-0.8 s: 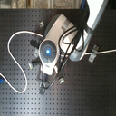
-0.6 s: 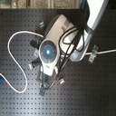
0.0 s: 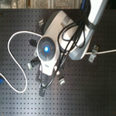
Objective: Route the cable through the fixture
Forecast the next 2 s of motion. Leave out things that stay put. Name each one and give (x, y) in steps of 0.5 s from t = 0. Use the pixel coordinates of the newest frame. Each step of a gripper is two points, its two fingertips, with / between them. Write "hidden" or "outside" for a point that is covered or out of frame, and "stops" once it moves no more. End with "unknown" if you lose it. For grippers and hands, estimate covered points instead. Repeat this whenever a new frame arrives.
white cable: (45, 40) (48, 40) (48, 41) (48, 41) (47, 40)
robot gripper: (52, 51)/(54, 50) (58, 49)/(60, 48) (59, 50)/(61, 49) (58, 50)/(60, 49) (55, 49)/(57, 48)

